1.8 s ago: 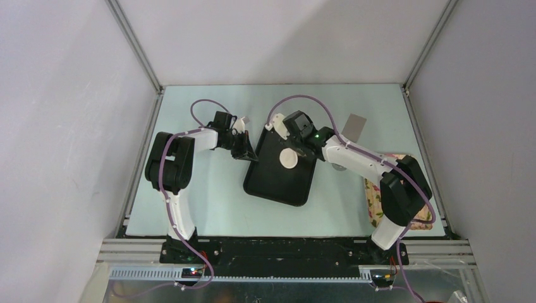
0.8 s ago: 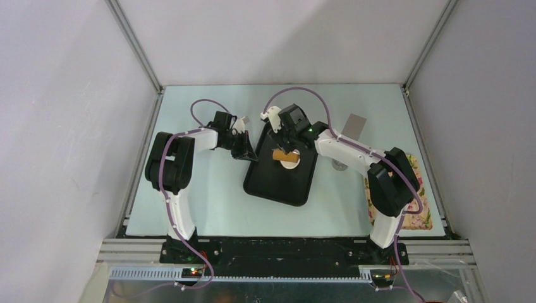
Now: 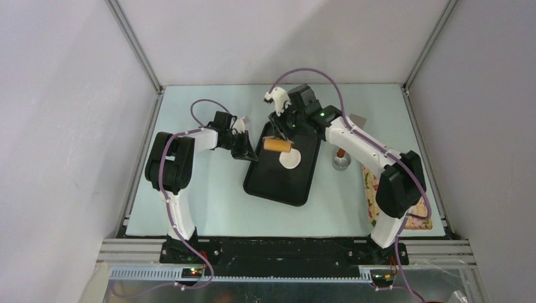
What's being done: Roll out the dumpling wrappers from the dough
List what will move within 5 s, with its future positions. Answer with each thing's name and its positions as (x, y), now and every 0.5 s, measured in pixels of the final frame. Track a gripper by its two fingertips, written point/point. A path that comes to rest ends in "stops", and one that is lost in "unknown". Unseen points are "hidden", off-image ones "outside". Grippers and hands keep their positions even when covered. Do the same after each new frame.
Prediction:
wooden dough roller: (277, 139) (288, 149) (289, 154) (286, 167) (290, 146) (289, 146) (289, 139) (290, 136) (291, 140) (292, 145) (289, 153)
robot's right gripper: (275, 135)/(279, 130) (286, 148)/(290, 144) (285, 151)/(289, 146) (283, 165)/(287, 161) (288, 140)/(291, 135) (286, 142)/(290, 138) (288, 134)/(292, 130) (287, 131)/(291, 127) (281, 130)/(285, 126) (288, 143)/(292, 138) (286, 151)/(290, 146)

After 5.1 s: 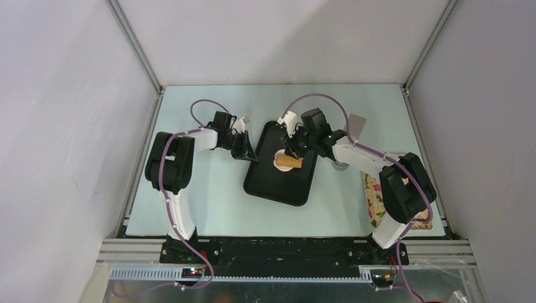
white dough disc: (285, 160) (282, 162) (282, 162) (282, 162) (280, 162) (279, 163) (278, 163) (276, 164) stops
wooden dough roller: (289, 155) (284, 171) (283, 156) (283, 148) (280, 161) (283, 166) (290, 156) (287, 155) (288, 163) (288, 169) (289, 160)
robot's right gripper: (285, 154)/(289, 149) (280, 169)/(283, 164) (286, 147)/(290, 143) (279, 146)/(282, 142) (275, 157)/(278, 152) (274, 172)/(277, 168) (287, 142)/(291, 138) (282, 154)/(285, 150) (279, 172)/(282, 168) (283, 158)/(286, 154) (270, 157)/(275, 155)

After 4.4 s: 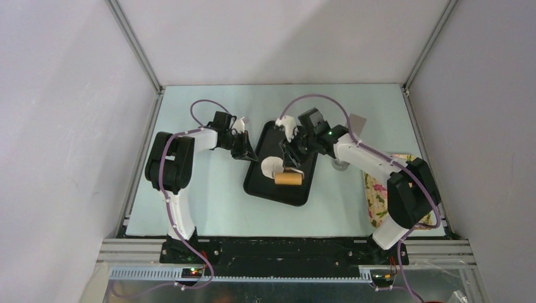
wooden dough roller: (288, 170) (289, 161) (290, 152) (291, 143) (279, 154) (272, 160) (277, 155) (287, 144) (288, 144) (281, 152) (282, 156)
robot's right gripper: (284, 165)/(287, 161) (270, 155)/(274, 153) (276, 147)/(281, 147) (289, 134)/(294, 133) (276, 140)/(281, 138) (270, 156)/(275, 154) (276, 147)/(281, 146) (289, 135)/(295, 134) (294, 137)/(299, 136) (275, 150)/(279, 147) (282, 149)/(286, 148)

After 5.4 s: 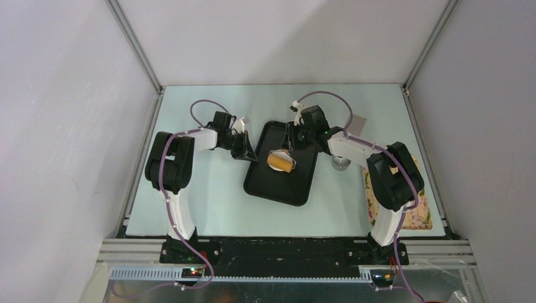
white dough disc: (280, 161) (278, 161) (277, 162) (275, 164) (273, 166) (271, 167) (271, 167) (272, 165) (274, 161) stops
wooden dough roller: (284, 155) (281, 156) (278, 157) (277, 160) (275, 167) (279, 176) (288, 167) (289, 160) (294, 146) (299, 144) (274, 154)
robot's right gripper: (284, 147)/(289, 146) (279, 148)/(284, 146) (276, 153)/(280, 150) (274, 159)/(278, 155) (273, 166)/(276, 161) (275, 180)/(277, 175) (287, 154)/(290, 150) (279, 157)/(283, 155) (290, 141)/(295, 140) (299, 137)/(303, 136) (268, 147)/(272, 145)

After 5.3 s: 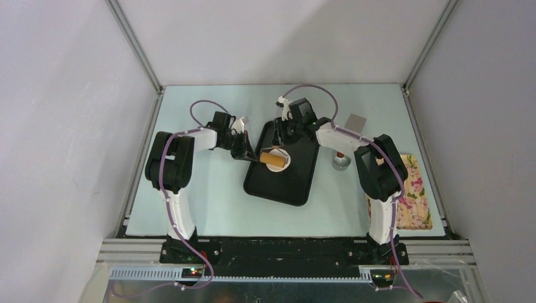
wooden dough roller: (275, 151) (282, 144) (293, 134) (290, 137) (290, 144) (290, 151) (287, 161) (288, 151) (283, 145) (280, 158) (277, 164)
robot's right gripper: (274, 143)/(279, 142) (282, 137)/(287, 136) (293, 127)/(298, 126) (290, 130)/(294, 127) (288, 143)/(291, 140) (287, 149)/(291, 145) (284, 160)/(287, 156) (286, 156)/(289, 152) (279, 148)/(283, 145) (273, 153)/(277, 150) (274, 167)/(277, 164)

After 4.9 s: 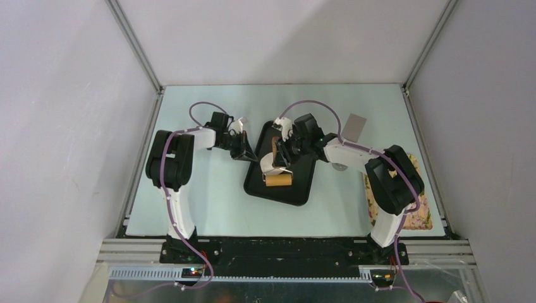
white dough disc: (273, 164) (273, 165) (273, 165) (273, 165) (272, 166) (272, 166) (272, 169) (273, 171) (271, 172) (270, 175) (269, 177)
wooden dough roller: (277, 168) (276, 152) (274, 148) (272, 165) (279, 154) (283, 142) (282, 148) (282, 158) (281, 174) (281, 169) (283, 162)
robot's right gripper: (274, 164)/(277, 161) (282, 145)/(286, 143) (270, 150)/(274, 148) (269, 159)/(273, 156) (275, 165)/(278, 162) (278, 134)/(282, 132) (279, 146)/(282, 144) (280, 156)/(282, 153) (276, 171)/(279, 169) (283, 140)/(286, 137) (277, 153)/(280, 150)

